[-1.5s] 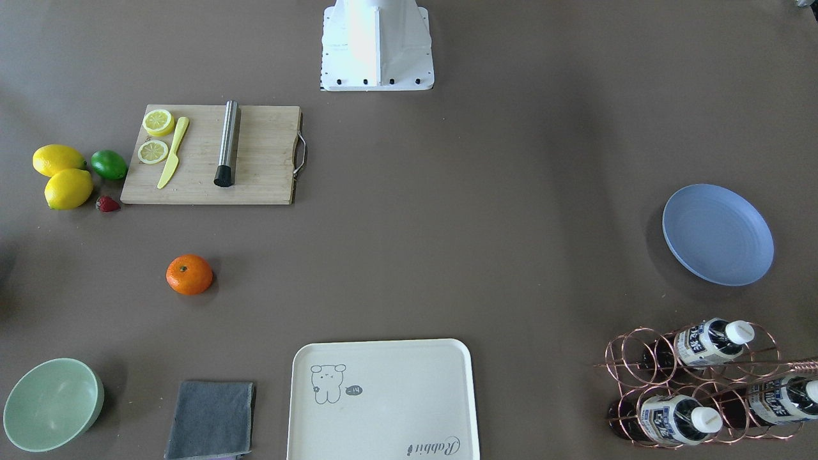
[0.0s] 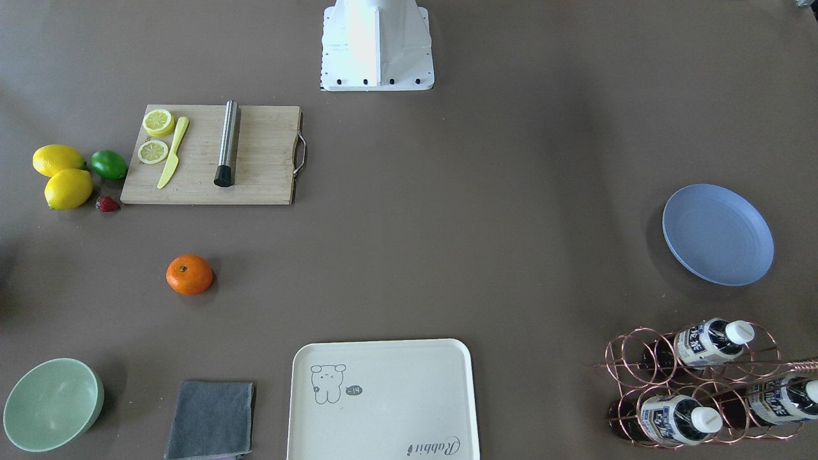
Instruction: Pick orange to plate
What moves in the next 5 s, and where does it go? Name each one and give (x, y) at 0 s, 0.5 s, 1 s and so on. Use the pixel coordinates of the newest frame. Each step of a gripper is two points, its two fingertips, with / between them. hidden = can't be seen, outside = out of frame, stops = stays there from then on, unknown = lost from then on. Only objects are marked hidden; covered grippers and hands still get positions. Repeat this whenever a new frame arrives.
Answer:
robot's left gripper: outside outside outside outside outside outside outside outside (817, 235)/(775, 229) (792, 232)/(751, 226) (776, 231)/(755, 228)

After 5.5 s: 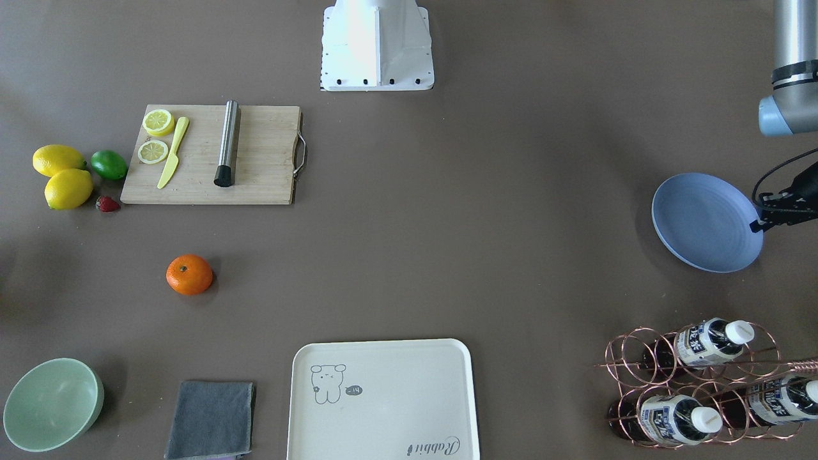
blue plate: (708, 222) (700, 225) (660, 222) (574, 221) (464, 225) (426, 217) (396, 208) (371, 201) stops
robot's left gripper: (758, 230)/(754, 229) (751, 229)/(749, 229) (720, 219)/(719, 218) (624, 222)/(623, 222) (519, 214)/(518, 214) (446, 190)/(444, 190) (423, 181)/(421, 181) (425, 190)/(422, 190) (465, 214)/(437, 215) (523, 237)/(476, 236) (554, 240)/(503, 239)
robot's right gripper: outside outside (12, 234)/outside (102, 240)/(43, 243) (150, 243)/(94, 244) (166, 250)/(111, 250) (177, 254)/(124, 254) (179, 254)/(126, 253) (190, 252)/(138, 251) (202, 256)/(152, 255) (204, 271)/(156, 271)

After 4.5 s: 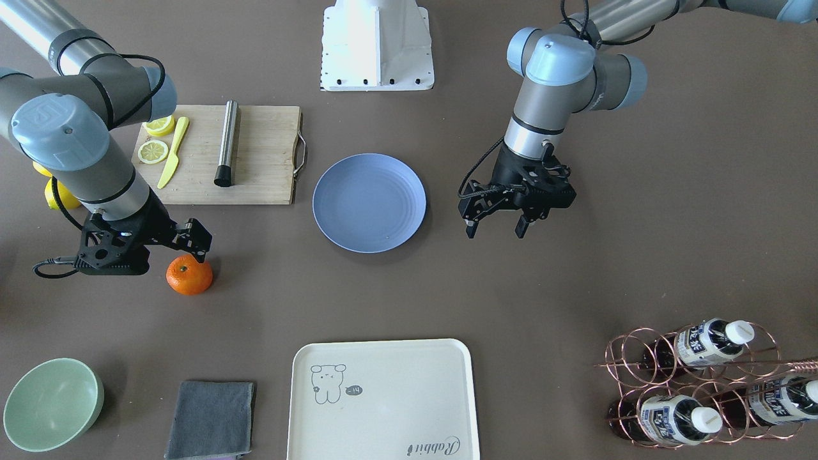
orange: (189, 275) (194, 273) (199, 272) (211, 272) (249, 267) (326, 230) (366, 204) (372, 199) (369, 201) stops
robot's left gripper: (524, 237)/(477, 236) (554, 240)/(504, 239) (562, 240)/(511, 240) (571, 244)/(519, 244) (609, 250)/(556, 250) (671, 252)/(615, 254) (716, 242)/(660, 244) (725, 239)/(670, 242) stops
robot's right gripper: (203, 256)/(152, 256) (204, 271)/(156, 272) (215, 268)/(169, 268) (229, 269)/(191, 269) (270, 267)/(230, 270) (349, 228)/(311, 232) (388, 198)/(352, 203) (398, 191)/(363, 197) (389, 198)/(355, 203) (387, 199)/(346, 203) (387, 192)/(342, 193)

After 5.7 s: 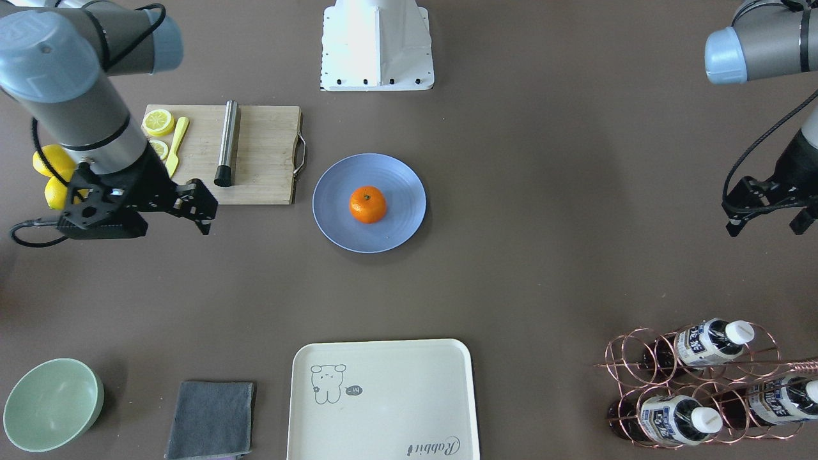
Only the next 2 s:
robot's left gripper: (790, 233)/(729, 234) outside outside stops
robot's right gripper: (211, 225)/(155, 225) (21, 218)/outside outside outside outside

